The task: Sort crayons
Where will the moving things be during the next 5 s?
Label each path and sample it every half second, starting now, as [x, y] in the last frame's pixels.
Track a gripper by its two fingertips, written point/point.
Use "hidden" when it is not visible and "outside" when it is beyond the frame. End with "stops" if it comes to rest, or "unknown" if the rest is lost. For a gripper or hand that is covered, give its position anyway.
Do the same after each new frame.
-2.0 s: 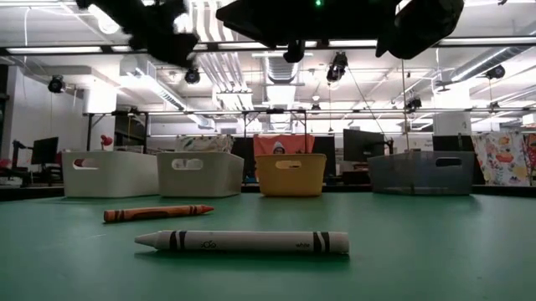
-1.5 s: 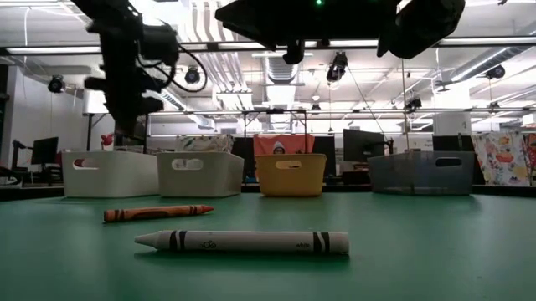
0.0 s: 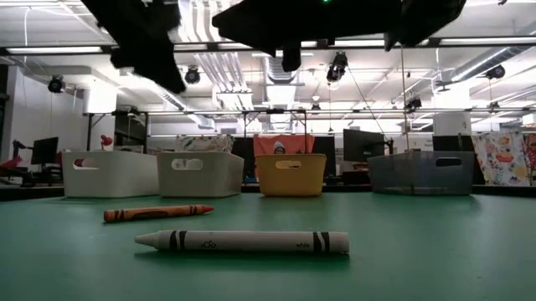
orange crayon: [158, 213] [158, 213] [158, 213] [158, 213] [158, 213] [158, 202] [149, 178] [138, 151] hidden hidden hidden
robot's left gripper: [175, 96]/[180, 95] [165, 75]/[166, 70] [178, 152]/[181, 154] [182, 170]/[186, 172] [174, 197]/[180, 205] [177, 206]/[178, 207] [164, 123]/[164, 123] [138, 127]/[138, 127] [128, 147]/[129, 148] [138, 136]/[141, 138] [158, 85]/[161, 84]
robot's right gripper: [216, 25]/[220, 32] [290, 79]/[291, 91] [426, 143]/[426, 155] [426, 144]/[424, 155] [421, 145]/[420, 156] [413, 148]/[411, 157] [404, 149]/[403, 157] [397, 147]/[395, 155] [396, 147]/[394, 155] [383, 136]/[383, 146] [340, 29]/[341, 48]

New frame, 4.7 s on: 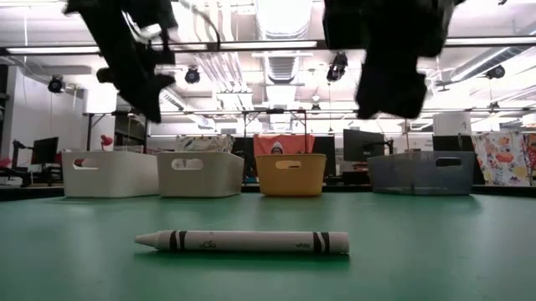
white crayon: [243, 242] [243, 242] [243, 242] [243, 242] [243, 242] [260, 191] [281, 129] [338, 76] [399, 134] hidden hidden
robot's left gripper: [152, 122]/[155, 123] [153, 41]/[154, 38] outside outside outside outside outside outside outside outside outside
robot's right gripper: [366, 107]/[367, 118] [332, 31]/[333, 50] [368, 121]/[366, 132] [292, 141]/[293, 148] [301, 237]/[297, 229] [285, 260]/[285, 258] [302, 135]/[302, 135] [346, 78]/[346, 78] [394, 133]/[394, 133] [415, 166]/[417, 165] [395, 148]/[405, 147]

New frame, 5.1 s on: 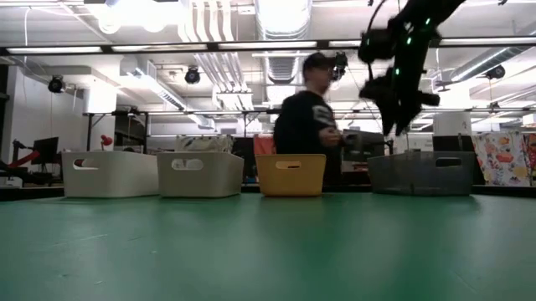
robot's left gripper: outside [148, 15]/[148, 15] [183, 33]/[183, 33] [158, 47]/[158, 47] [127, 30]/[127, 30] [129, 49]/[129, 49] [132, 61]/[132, 61] [135, 69]/[135, 69] [136, 75]/[136, 75] [137, 80]/[137, 80] [137, 81]/[137, 81]
robot's right gripper: [388, 137]/[397, 137] [338, 80]/[341, 85] [332, 69]/[331, 73] [354, 78]/[352, 81] [395, 58]/[392, 61] [423, 54]/[419, 56] [414, 75]/[411, 77] stops

